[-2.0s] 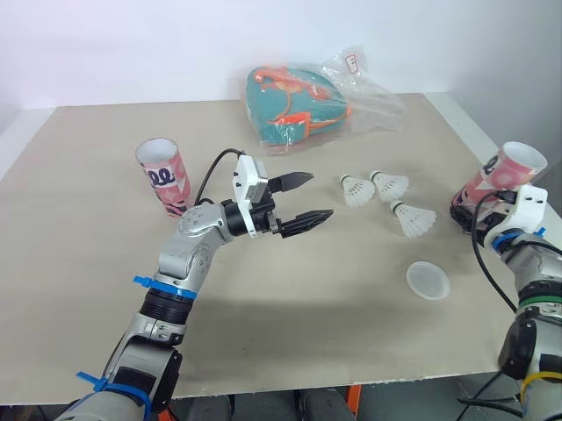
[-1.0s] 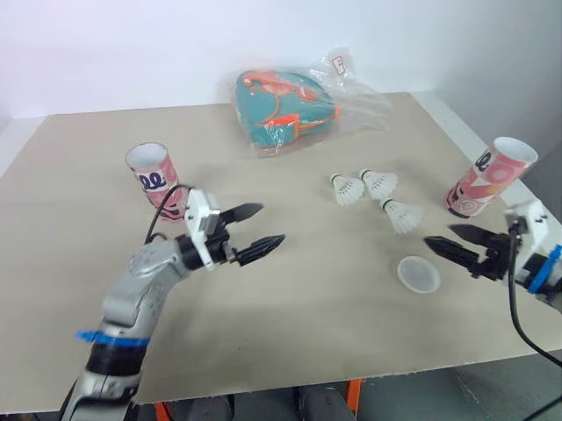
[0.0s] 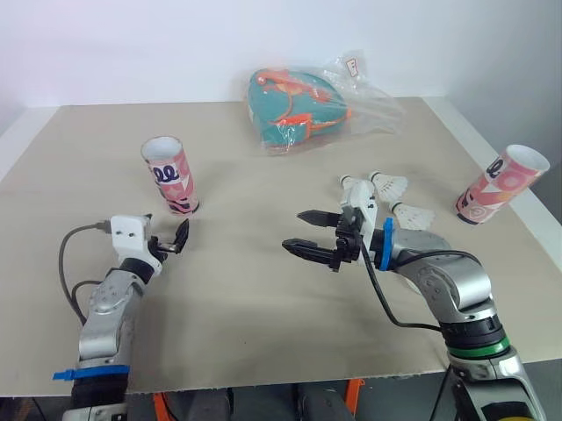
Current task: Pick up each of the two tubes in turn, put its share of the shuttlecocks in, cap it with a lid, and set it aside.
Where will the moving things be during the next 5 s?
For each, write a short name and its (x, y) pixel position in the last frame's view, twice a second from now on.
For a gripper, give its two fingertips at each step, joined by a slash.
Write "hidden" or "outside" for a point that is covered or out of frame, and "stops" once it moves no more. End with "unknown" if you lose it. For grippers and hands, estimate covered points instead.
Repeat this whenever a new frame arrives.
pink patterned tube: (166, 177) (166, 177) (169, 172) (169, 170) (184, 188) (193, 232) (206, 267) (208, 271) (213, 270) (227, 268) (234, 268)
white shuttlecock: (357, 189) (357, 189) (357, 189) (357, 189) (357, 189) (357, 189) (355, 189) (345, 188) (318, 194) (288, 209) (273, 220)
left gripper: (150, 215)/(188, 219) (151, 189)/(187, 196) (161, 184)/(198, 191) (163, 181)/(198, 188) (183, 195)/(210, 213) (197, 235)/(199, 268) (205, 263)/(200, 300) (207, 266)/(202, 303) (214, 266)/(209, 303) (229, 269)/(224, 305) (237, 271)/(231, 308)
right gripper: (282, 244)/(297, 215) (290, 234)/(306, 203) (295, 231)/(313, 198) (297, 227)/(316, 193) (304, 216)/(328, 191) (313, 215)/(343, 199) (322, 203)/(351, 188) (328, 189)/(348, 180) (307, 202)/(319, 196) (280, 226)/(290, 216) (274, 246)/(277, 216)

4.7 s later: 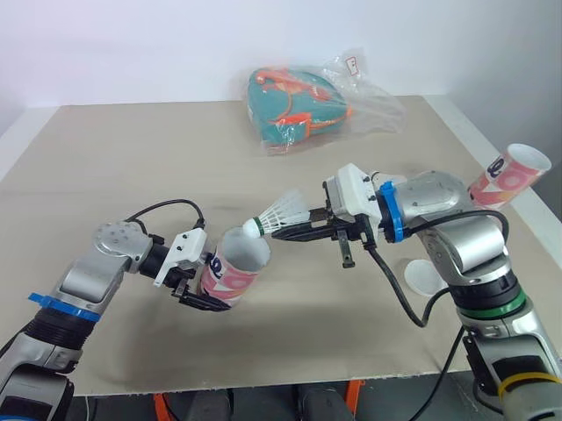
white shuttlecock: hidden (412, 218) (412, 218) (412, 218) (411, 215) (410, 212) (411, 210) (320, 198) (267, 225) (251, 242) (235, 260)
right gripper: (271, 235)/(281, 222) (276, 253)/(274, 212) (304, 227)/(305, 183) (368, 229)/(382, 205) (398, 237)/(415, 224) (398, 223)/(411, 215) (399, 216)/(407, 211) (309, 215)/(318, 208) (267, 243)/(271, 230) (310, 225)/(324, 210) (353, 208)/(377, 190)

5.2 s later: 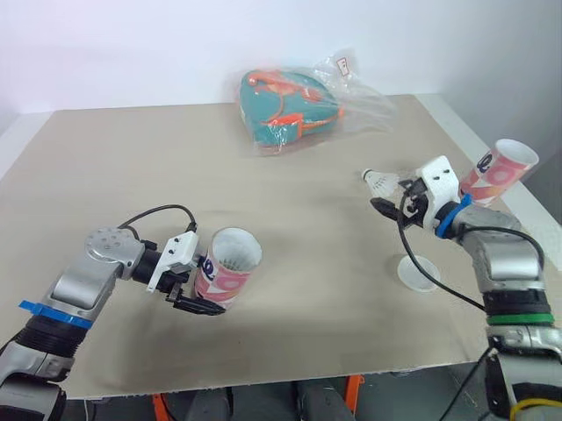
pink patterned tube: (227, 268) (229, 269) (228, 269) (228, 269) (229, 269) (229, 268) (233, 268) (238, 259) (241, 256) (243, 252) (261, 246)
white shuttlecock: (387, 185) (386, 185) (378, 177) (350, 165) (296, 204) (241, 243) (240, 258) (244, 248) (245, 249) (246, 244) (262, 236)
left gripper: (231, 274)/(226, 310) (233, 275)/(227, 312) (232, 275)/(227, 312) (232, 274)/(227, 311) (232, 274)/(227, 311) (233, 274)/(227, 310) (235, 272)/(228, 309) (241, 264)/(231, 299) (243, 263)/(236, 298) (249, 259)/(244, 294) (275, 254)/(277, 288)
right gripper: (370, 201)/(398, 182) (366, 195)/(391, 179) (360, 185)/(374, 176) (341, 175)/(347, 166) (305, 221)/(296, 194) (270, 268)/(245, 221) (273, 234)/(262, 190) (240, 232)/(238, 227) (234, 249)/(231, 244) (249, 241)/(246, 232) (346, 243)/(340, 220)

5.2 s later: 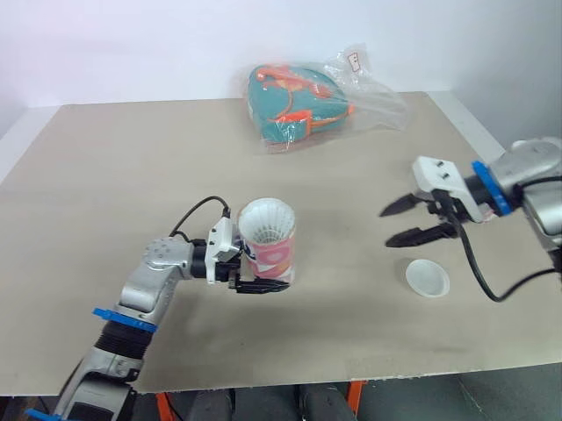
pink patterned tube: (269, 244) (302, 249) (298, 252) (297, 255) (295, 258) (290, 259) (290, 259) (295, 263) (290, 264) stops
white shuttlecock: (268, 233) (301, 239) (298, 242) (298, 246) (296, 249) (291, 249) hidden hidden hidden hidden hidden
round white plastic lid: (425, 277) (425, 277) (423, 272) (367, 236) (316, 217) (294, 224) (293, 233) (303, 242) (294, 242) stops
left gripper: (285, 252)/(290, 285) (318, 256)/(322, 288) (313, 257)/(315, 288) (310, 260)/(309, 292) (306, 264)/(303, 296) (301, 266)/(298, 299) (300, 267)/(297, 300) (302, 268)/(298, 302) (299, 270)/(295, 303) stops
right gripper: (385, 244)/(378, 216) (417, 268)/(414, 245) (417, 263)/(417, 251) (358, 219)/(358, 213) (304, 198)/(303, 191) (278, 205)/(276, 199) (277, 217)/(275, 211) (287, 226)/(285, 221) (286, 237)/(266, 204) (285, 226)/(272, 200) (285, 229)/(280, 218)

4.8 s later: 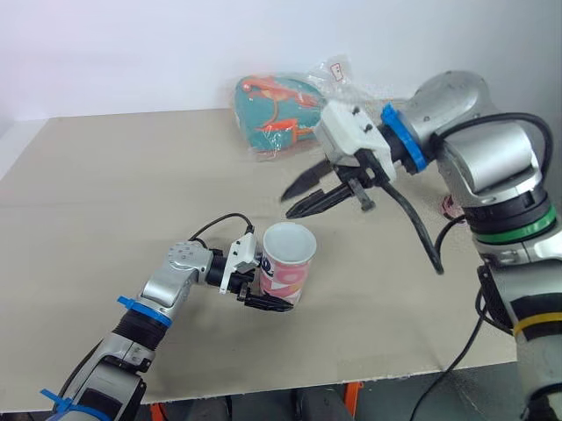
pink patterned tube: (286, 266) (286, 266) (284, 267) (288, 266) (291, 265) (290, 265) (289, 264) (287, 263) (279, 258) (329, 235) (394, 207)
round white plastic lid: (290, 242) (290, 243) (285, 244) (290, 243) (293, 244) (293, 244) (292, 244) (290, 243) (280, 232) (333, 207) (402, 178)
left gripper: (297, 272)/(293, 307) (297, 272)/(293, 307) (295, 272)/(292, 307) (299, 272)/(297, 307) (300, 270)/(299, 305) (274, 251)/(277, 290) (248, 232)/(255, 275) (227, 218)/(237, 266) (225, 227)/(235, 283) (249, 209)/(261, 261) (278, 185)/(295, 229)
right gripper: (285, 216)/(280, 201) (284, 248)/(281, 243) (275, 253)/(271, 249) (295, 205)/(290, 187) (324, 254)/(320, 208) (313, 269)/(312, 224) (303, 284)/(305, 239) (290, 294)/(295, 251) (271, 285)/(278, 249) (315, 255)/(330, 228) (375, 221)/(399, 202)

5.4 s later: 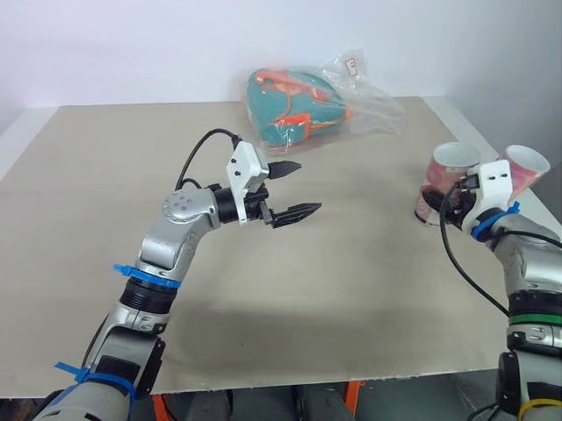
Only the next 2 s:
left gripper: (302, 165)/(321, 204) (290, 177)/(309, 214) (278, 189)/(297, 223) (257, 208)/(277, 237) (212, 241)/(237, 262)
right gripper: (422, 193)/(454, 182) (419, 212)/(449, 200) (415, 231)/(445, 219) (391, 248)/(417, 232) (306, 254)/(322, 227)

